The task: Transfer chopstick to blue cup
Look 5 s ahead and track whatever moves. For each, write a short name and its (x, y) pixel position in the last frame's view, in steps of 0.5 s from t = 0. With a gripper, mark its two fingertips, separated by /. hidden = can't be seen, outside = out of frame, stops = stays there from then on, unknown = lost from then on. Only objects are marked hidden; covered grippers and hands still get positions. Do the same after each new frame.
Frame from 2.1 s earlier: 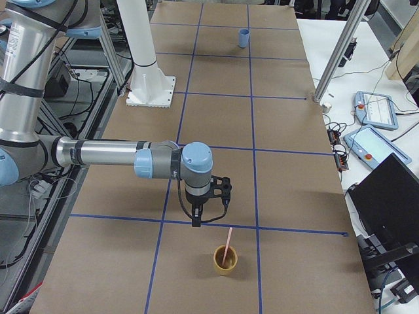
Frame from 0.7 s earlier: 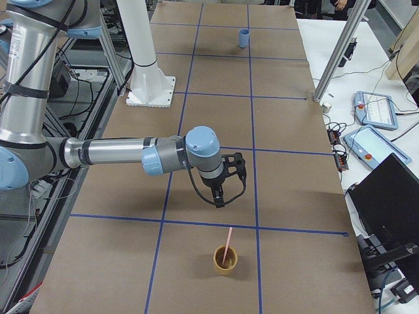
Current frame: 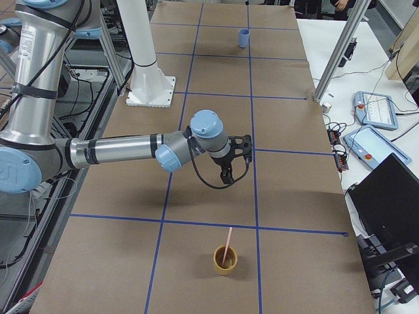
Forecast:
blue cup: (244, 38) (244, 38) (244, 38) (244, 38) (244, 37) (244, 43) (242, 58) (233, 75) (229, 84) (228, 86) (227, 87)
robot's left gripper: (250, 1)/(247, 7) (247, 19)/(246, 25) (248, 27)/(247, 32) (245, 35)/(244, 40) (244, 39)/(244, 39) (247, 38)/(246, 38) (241, 59)/(241, 59) (232, 78)/(232, 78) (228, 84)/(228, 84) (226, 84)/(226, 86) (235, 68)/(234, 75)

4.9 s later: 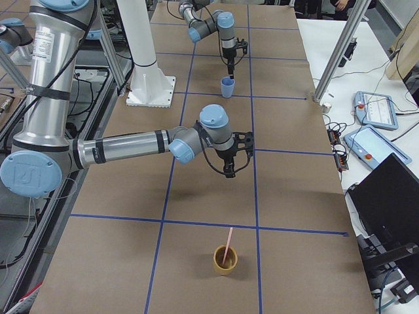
robot's left gripper: (232, 74)/(231, 81) (242, 49)/(240, 56) (255, 17)/(250, 24) outside outside outside outside stops
robot's right gripper: (234, 157)/(233, 176) (234, 157)/(234, 176) (234, 156)/(234, 175) (233, 173)/(235, 193) (232, 200)/(238, 222) (226, 215)/(234, 237) (228, 223)/(233, 245) (230, 221)/(235, 238) (231, 225)/(234, 236) (230, 229)/(232, 238) (230, 233)/(231, 235)

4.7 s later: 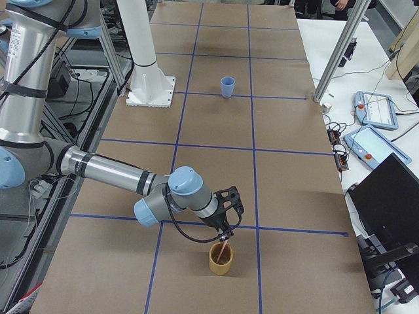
pink chopstick: (223, 249) (223, 249) (231, 235) (240, 218) (245, 185) (245, 140) (246, 95) (242, 76) (236, 67) (235, 73) (235, 79)
robot's right gripper: (231, 232)/(231, 235) (231, 234)/(231, 236) (233, 234)/(233, 237) (245, 209)/(245, 212) (259, 173)/(260, 176) (264, 119)/(265, 121) (258, 82)/(258, 83) (246, 61)/(245, 62) (243, 57)/(242, 58) (239, 63)/(239, 64) (236, 64)/(235, 66)

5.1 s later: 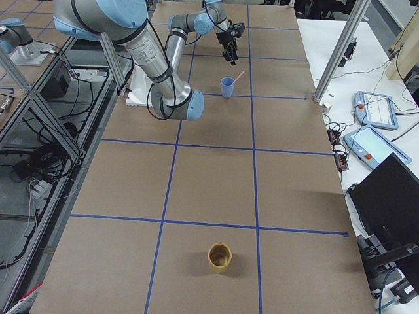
robot's right gripper: (236, 62)/(234, 66) (243, 51)/(239, 61) (261, 65)/(259, 76) (269, 109)/(273, 124) (247, 163)/(250, 182) (217, 191)/(215, 213) (212, 197)/(208, 218) stops

